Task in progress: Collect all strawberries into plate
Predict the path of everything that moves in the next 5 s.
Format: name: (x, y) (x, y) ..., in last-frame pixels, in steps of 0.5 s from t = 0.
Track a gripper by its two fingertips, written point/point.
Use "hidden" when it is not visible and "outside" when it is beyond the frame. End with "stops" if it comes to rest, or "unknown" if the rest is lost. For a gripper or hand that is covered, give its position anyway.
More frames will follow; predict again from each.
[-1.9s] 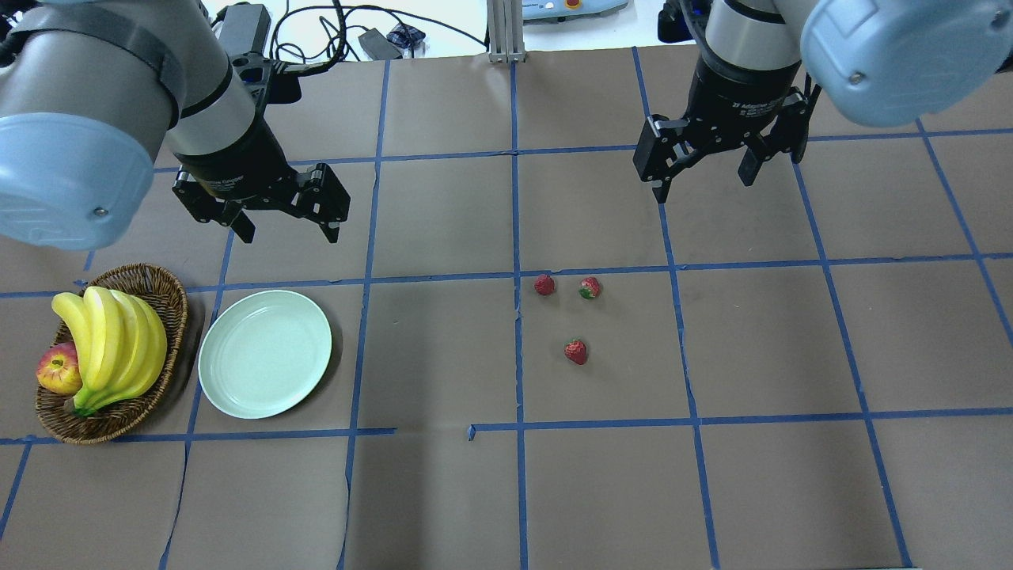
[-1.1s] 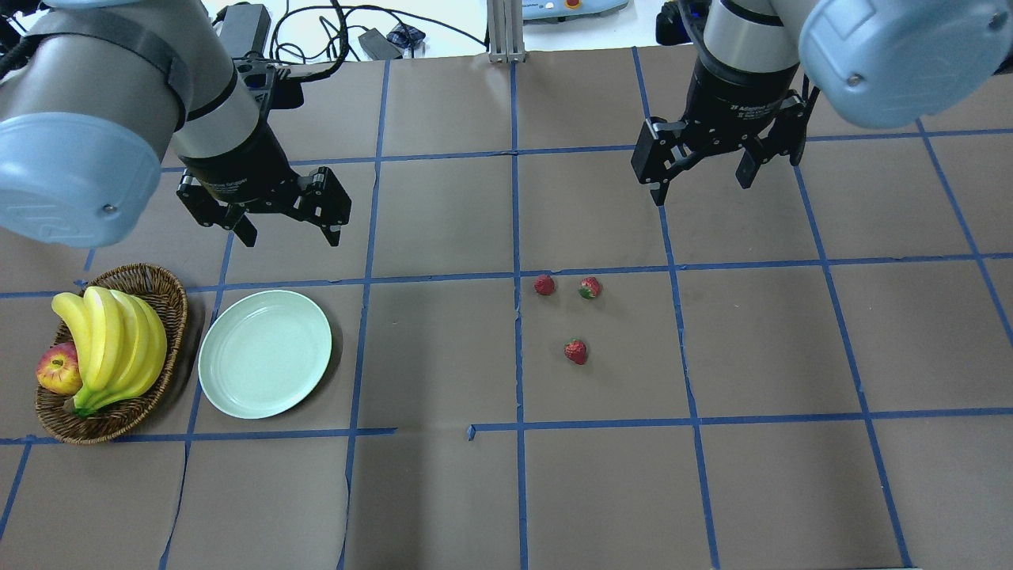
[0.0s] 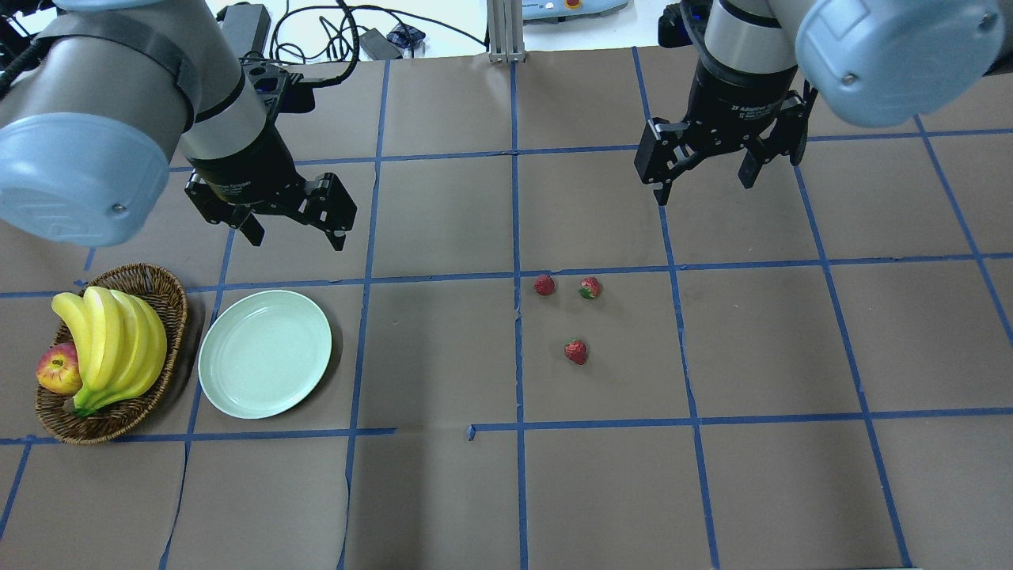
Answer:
robot's left gripper: (264, 241)/(339, 244) (250, 234)/(324, 242) (251, 239)/(324, 248) (241, 242)/(316, 250) (244, 246)/(318, 254) (264, 267)/(336, 270) (260, 260)/(328, 272) (249, 241)/(320, 253) (225, 238)/(301, 248) stops
robot's right gripper: (663, 198)/(741, 183) (661, 199)/(738, 184) (653, 205)/(728, 191) (651, 208)/(726, 194) (651, 214)/(725, 200) (651, 216)/(725, 201) (646, 211)/(718, 196) (642, 215)/(713, 201) (622, 225)/(688, 215) (601, 255)/(663, 251) (580, 270)/(640, 273)

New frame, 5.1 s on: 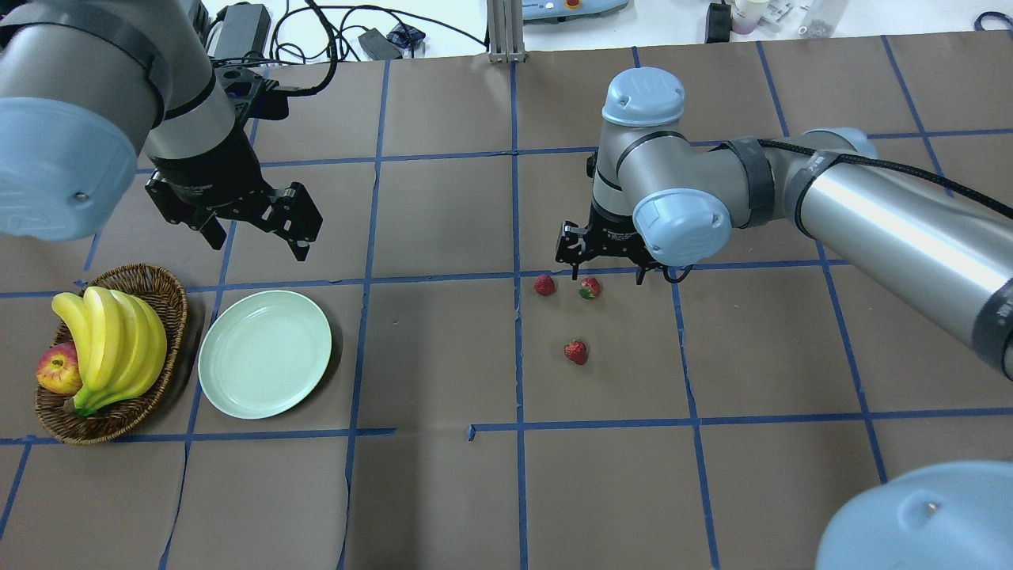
red strawberry with green top: (590, 288) (590, 288) (590, 288) (591, 288) (595, 282) (595, 231) (573, 220) (503, 247) (473, 285) (472, 298) (470, 304)
robot's right gripper: (579, 274)/(637, 278) (572, 286)/(628, 293) (570, 286)/(623, 293) (574, 285)/(619, 291) (586, 286)/(605, 289) (585, 235)/(605, 238) (533, 223)/(555, 226) (483, 255)/(504, 256) (463, 287)/(484, 287) (467, 306)/(488, 306) (458, 306)/(493, 305)

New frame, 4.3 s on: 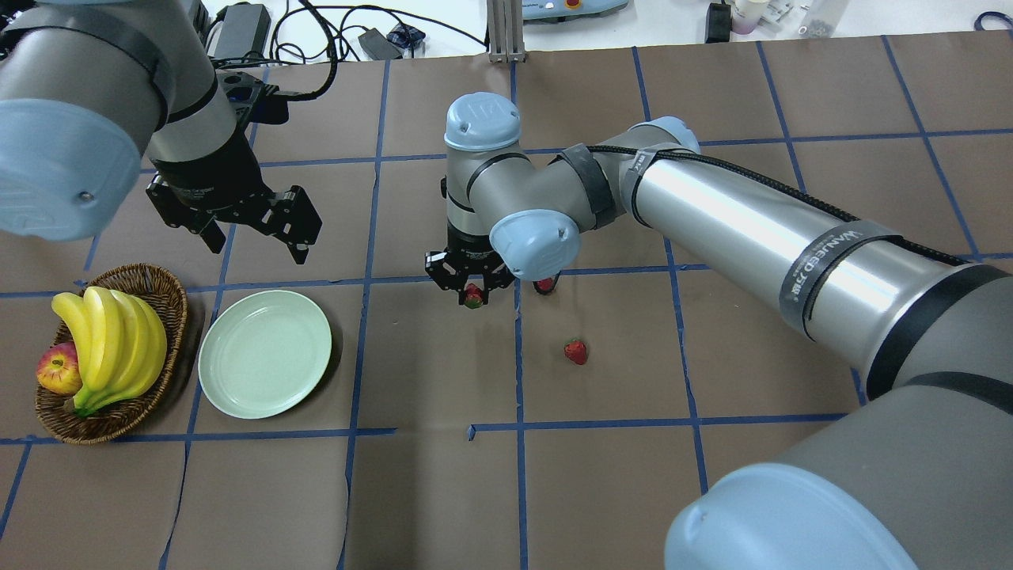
robot's left gripper: (225, 249)/(301, 257) (225, 249)/(302, 258) (224, 248)/(300, 257) (224, 248)/(301, 258) (229, 252)/(305, 261) (237, 264)/(313, 271) stops
robot's right gripper: (465, 299)/(485, 298) (462, 310)/(491, 309) (450, 285)/(506, 283) (514, 261)/(573, 248) (532, 277)/(588, 262) (530, 285)/(583, 270) (529, 286)/(580, 272) (528, 291)/(571, 280) (541, 291)/(558, 287) (540, 276)/(558, 272) (527, 261)/(546, 258)

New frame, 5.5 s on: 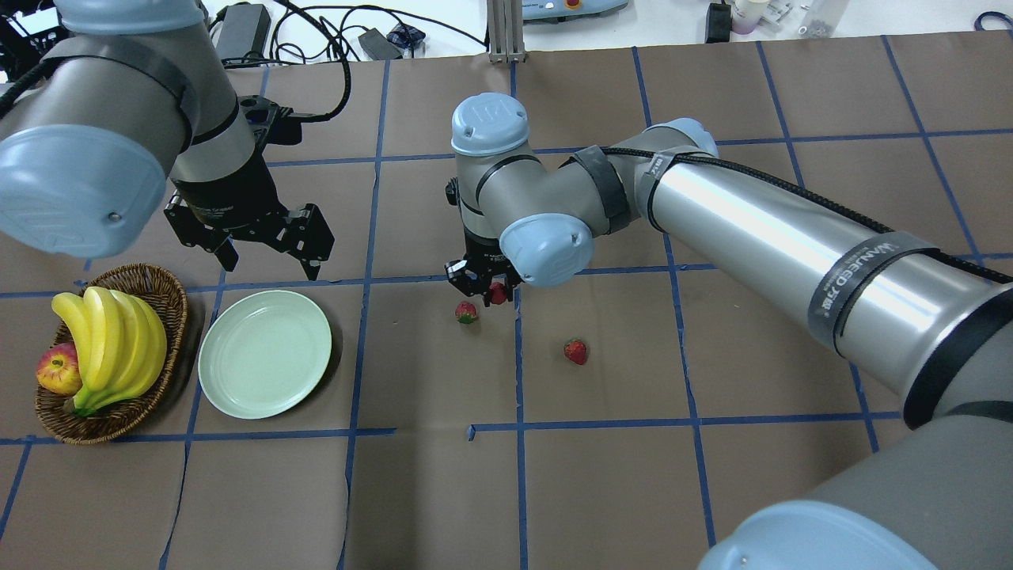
red strawberry: (497, 293) (489, 310) (491, 315) stops
red strawberry: (576, 352) (576, 352) (576, 352) (576, 352) (576, 352) (576, 352) (576, 352) (576, 352) (576, 352) (575, 345) (571, 328)
robot's left gripper: (238, 266)/(313, 274) (238, 268)/(313, 276) (238, 269)/(313, 276) (238, 270)/(313, 278) (238, 271)/(313, 278) (242, 275)/(316, 283) (248, 283)/(321, 291) (252, 285)/(325, 294) stops
robot's right gripper: (491, 300)/(510, 295) (482, 317)/(500, 312) (483, 322)/(502, 317) (471, 319)/(513, 307) (489, 314)/(547, 296) (541, 330)/(598, 308) (561, 352)/(615, 328) (550, 352)/(602, 330) (553, 367)/(605, 345) (560, 365)/(598, 349) (570, 359)/(588, 352)

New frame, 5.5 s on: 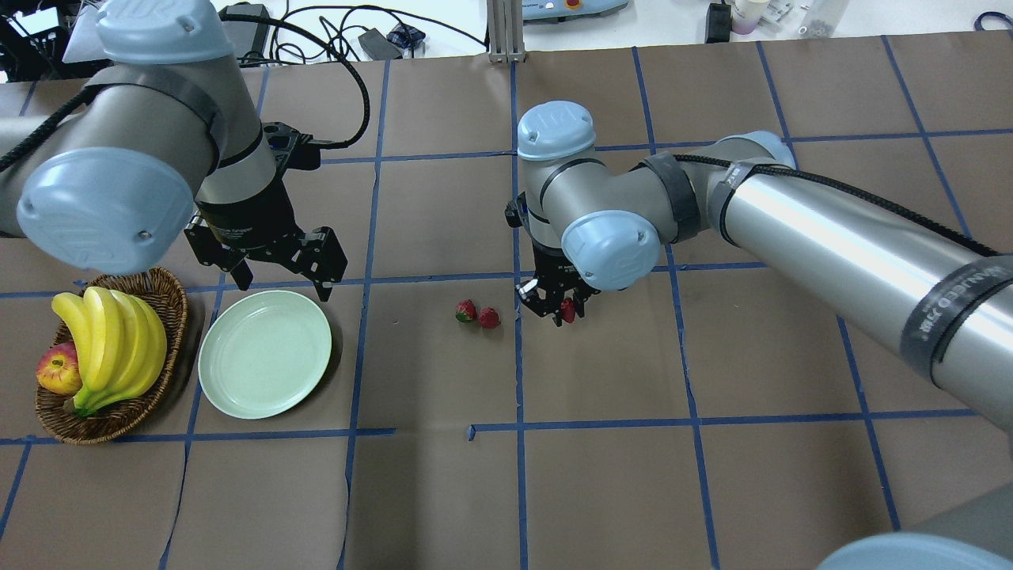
red strawberry: (567, 310) (540, 282) (502, 296) (472, 317) (445, 336) stops
robot's left gripper: (251, 285)/(324, 294) (249, 282)/(323, 291) (234, 272)/(309, 279) (194, 254)/(272, 256) (187, 254)/(265, 256) (187, 258)/(265, 260) (189, 260)/(267, 262) (201, 262)/(277, 263) (245, 269)/(321, 267) (312, 279)/(383, 271) (357, 296)/(422, 283)
robot's right gripper: (559, 314)/(578, 307) (535, 289)/(554, 282) (496, 307)/(516, 299) (462, 332)/(482, 324) (439, 347)/(458, 339) (428, 359)/(453, 350) (412, 357)/(468, 336) (468, 313)/(530, 296) (573, 263)/(641, 249) (646, 247)/(720, 230) (661, 225)/(736, 210)

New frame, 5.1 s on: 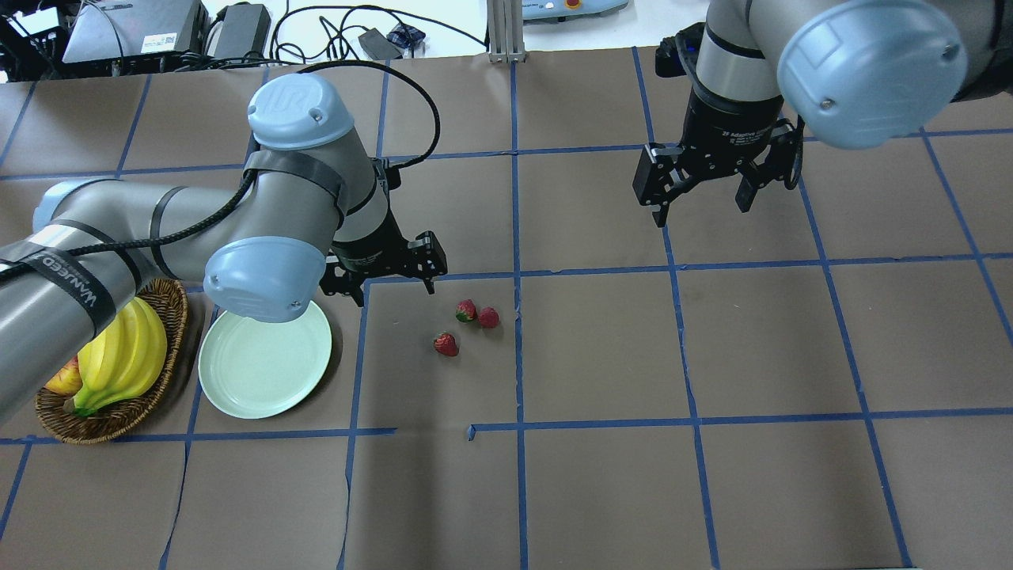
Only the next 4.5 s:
red strawberry: (445, 344) (445, 344) (445, 344) (445, 344) (445, 344) (445, 344) (437, 334) (407, 308) (350, 315) (292, 323)
robot's left gripper: (364, 300)/(428, 288) (383, 314)/(445, 303) (389, 327)/(449, 316) (399, 347)/(450, 337) (414, 349)/(463, 337) (421, 351)/(461, 342) (431, 341)/(451, 337) (387, 304)/(408, 303) (289, 288)/(311, 290) (247, 316)/(268, 318)

